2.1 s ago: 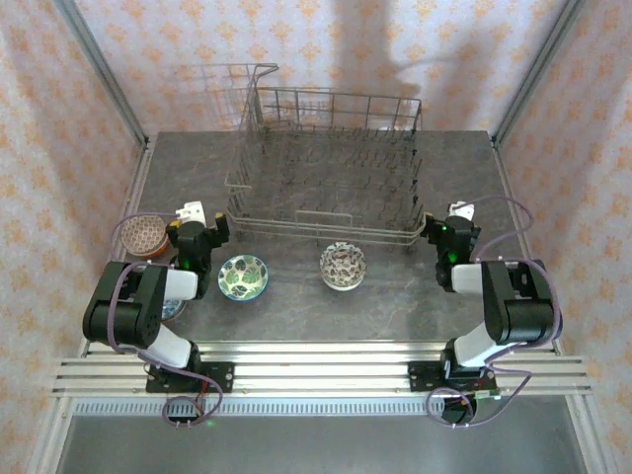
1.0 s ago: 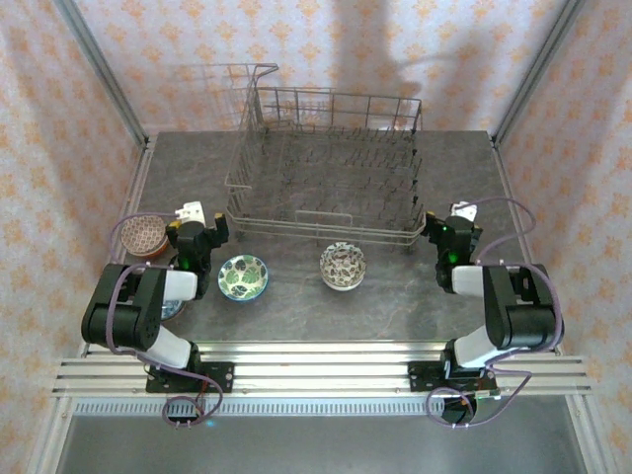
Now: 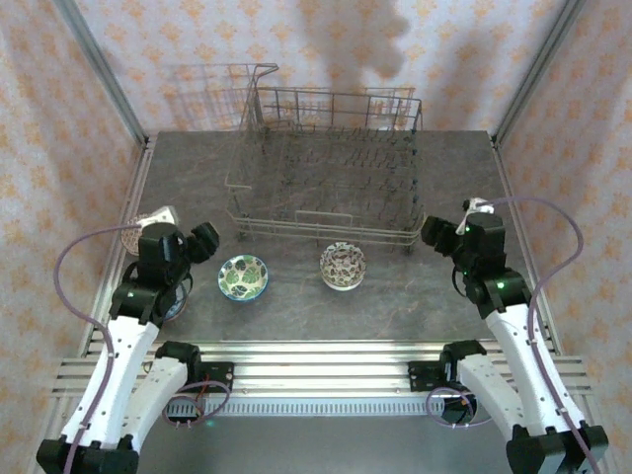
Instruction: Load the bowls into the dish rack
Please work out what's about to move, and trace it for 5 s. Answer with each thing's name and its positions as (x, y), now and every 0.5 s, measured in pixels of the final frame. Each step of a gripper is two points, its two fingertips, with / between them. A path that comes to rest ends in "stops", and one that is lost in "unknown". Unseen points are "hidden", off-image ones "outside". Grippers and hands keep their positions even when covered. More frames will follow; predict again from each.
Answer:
pink bowl with black-and-white floral interior: (343, 265) (343, 265) (343, 265) (343, 265) (342, 265) (340, 267) (339, 267) (327, 271) (322, 272) (317, 273) (313, 274)
plain cream bowl: (343, 270) (343, 270) (343, 270) (343, 270) (341, 270) (339, 271) (339, 271) (327, 275) (322, 276) (317, 277) (313, 278)
robot's left gripper: (185, 240)/(208, 228) (251, 265)/(271, 259) (284, 262)/(306, 260) (295, 259)/(317, 259) (295, 260)/(317, 260) (292, 264)/(315, 264) (290, 263)/(314, 263) (281, 266)/(306, 267) (281, 277)/(304, 278) (280, 280)/(301, 280) (288, 279)/(298, 279)
robot's right gripper: (432, 221)/(458, 229) (390, 257)/(409, 258) (366, 266)/(382, 264) (359, 270)/(372, 267) (355, 271)/(365, 269) (358, 270)/(369, 268) (353, 264)/(366, 262) (344, 270)/(352, 269) (334, 275)/(341, 274) stops

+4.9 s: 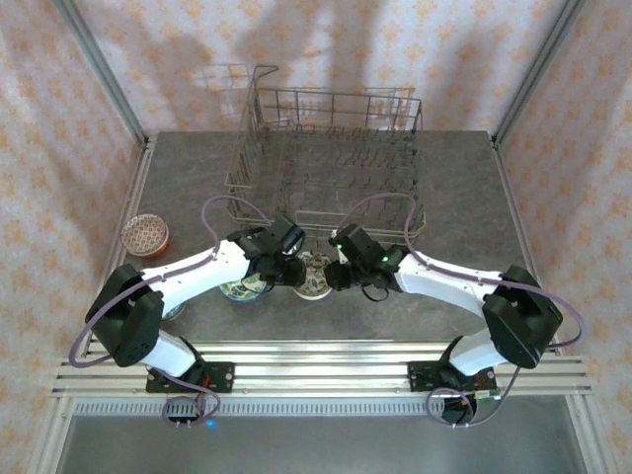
pink bowl with black-and-white floral interior: (313, 274) (313, 274) (313, 275) (313, 275) (313, 275) (314, 276) (316, 272) (318, 268) (321, 264) (329, 255) (347, 221)
robot's left gripper: (287, 278)/(300, 278) (288, 279)/(298, 279) (288, 279)/(301, 279) (289, 276)/(302, 276) (292, 276)/(297, 276) (294, 275)/(294, 275) (295, 269)/(295, 269) (297, 267)/(297, 267) (302, 264)/(302, 264) (305, 254)/(310, 254) (275, 209)/(297, 208)
robot's right gripper: (330, 277)/(336, 275) (329, 278)/(337, 276) (329, 279)/(337, 277) (329, 279)/(337, 277) (330, 280)/(338, 278) (328, 276)/(343, 271) (333, 268)/(351, 263) (337, 265)/(349, 262) (343, 265)/(350, 263) (353, 250)/(353, 250) (368, 220)/(368, 220)

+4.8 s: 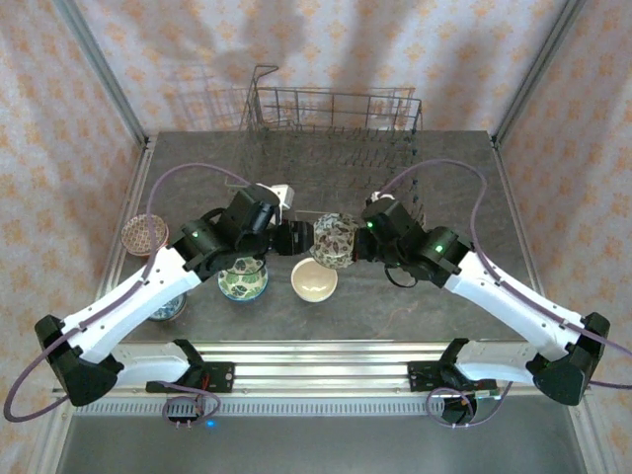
pink bowl with black-and-white floral interior: (336, 240) (368, 183) (388, 162) hidden (423, 151) (428, 156) (431, 164) (433, 167) (431, 169) stops
grey wire dish rack: (328, 166) (328, 166) (328, 166) (332, 165) (344, 164) (352, 165) (354, 165) stops
robot's left gripper: (294, 234)/(312, 234) (220, 184)/(244, 177) (189, 198)/(207, 185) (209, 214)/(226, 203) (229, 216)/(248, 208) (242, 221)/(260, 214) (235, 220)/(255, 213) (239, 228)/(259, 221) (247, 232)/(266, 225) stops
robot's right gripper: (359, 239)/(359, 239) (397, 184)/(397, 184) (415, 157)/(415, 157) (423, 155)/(423, 155) (433, 156)/(433, 156) (446, 157)/(446, 157) (446, 164)/(446, 164) (447, 163)/(447, 163) (441, 164)/(441, 164) stops

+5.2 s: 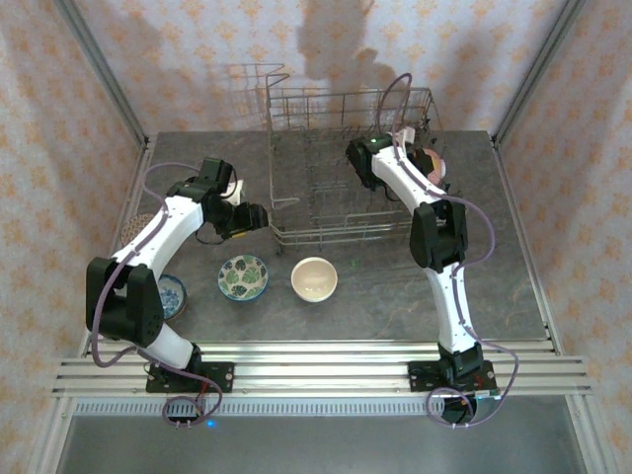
pink bowl with black-and-white floral interior: (427, 169) (422, 176) (421, 182) (421, 184) (421, 186) (421, 186) hidden hidden hidden hidden hidden
plain cream bowl: (314, 279) (314, 279) (314, 279) (314, 279) (314, 279) (314, 279) (314, 279) (314, 279) (313, 280) (313, 277) (317, 247)
robot's left gripper: (245, 231)/(265, 225) (243, 228)/(263, 222) (242, 230)/(262, 224) (239, 229)/(259, 223) (248, 263)/(270, 259) (271, 279)/(293, 276) (279, 283)/(301, 279) (284, 287)/(301, 284) (291, 285)/(296, 284) (292, 287)/(293, 287) (294, 277)/(294, 277)
robot's right gripper: (435, 165)/(435, 165) (425, 175)/(432, 171) (420, 180)/(438, 170) (408, 187)/(439, 176) (391, 192)/(430, 185) (391, 209)/(432, 206) (394, 214)/(435, 216) (395, 215)/(437, 217) (392, 217)/(434, 218) (391, 218)/(433, 219) (389, 219)/(427, 220)

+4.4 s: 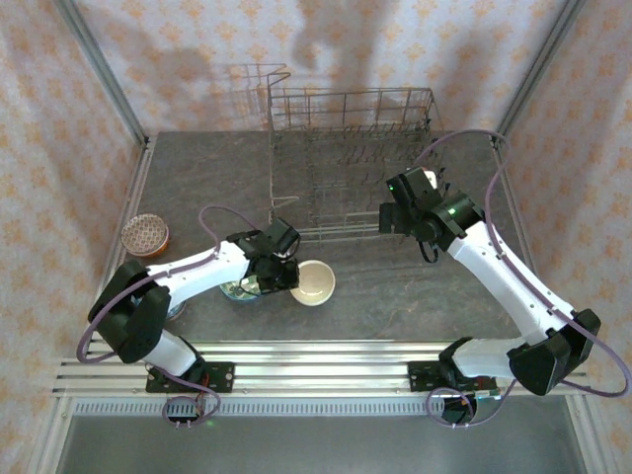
plain cream bowl: (312, 282) (317, 253) (321, 224) (327, 200) (332, 194) (334, 195) (337, 197) (348, 192) (369, 180) (392, 166) (413, 154)
robot's left gripper: (292, 286)/(294, 286) (294, 281)/(295, 281) (296, 242)/(296, 242) (303, 199)/(303, 199) (308, 191)/(308, 191) (309, 193)/(309, 193) (315, 194)/(315, 194) (306, 192)/(325, 192) (236, 168)/(267, 161) (221, 208)/(247, 198) (236, 216)/(260, 208)
robot's right gripper: (392, 218)/(433, 219) (390, 221)/(430, 221) (383, 205)/(416, 206) (355, 192)/(381, 189) (358, 191)/(373, 189) (358, 190)/(371, 189) (363, 190)/(367, 190) (368, 193)/(368, 193) (410, 176)/(410, 176) (430, 159)/(430, 159) (429, 150)/(429, 150)

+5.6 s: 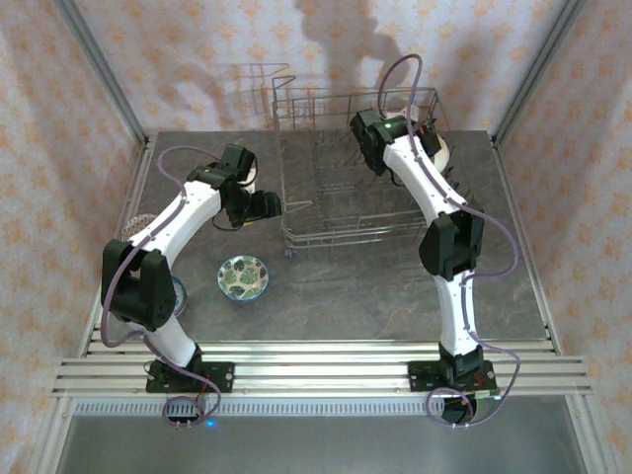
plain cream bowl: (427, 156) (428, 161) (424, 164) (416, 165) (411, 169) (409, 171) (405, 173) (402, 177) (401, 183) (405, 189) (406, 190)
robot's left gripper: (253, 220)/(277, 214) (255, 220)/(279, 214) (254, 217)/(278, 212) (255, 220)/(279, 215) (257, 223)/(280, 217) (257, 224)/(279, 219) (257, 226)/(279, 220) (257, 226)/(279, 220) (256, 226)/(279, 220) (250, 223)/(274, 217) (206, 241)/(234, 233)
robot's right gripper: (440, 145)/(440, 145) (437, 152)/(437, 152) (440, 150)/(440, 150) (423, 152)/(423, 152) (418, 155)/(418, 155) (417, 157)/(417, 157) (409, 166)/(412, 161) (402, 176)/(409, 168) (401, 186)/(413, 175) (393, 187)/(418, 173) (376, 187)/(409, 173)

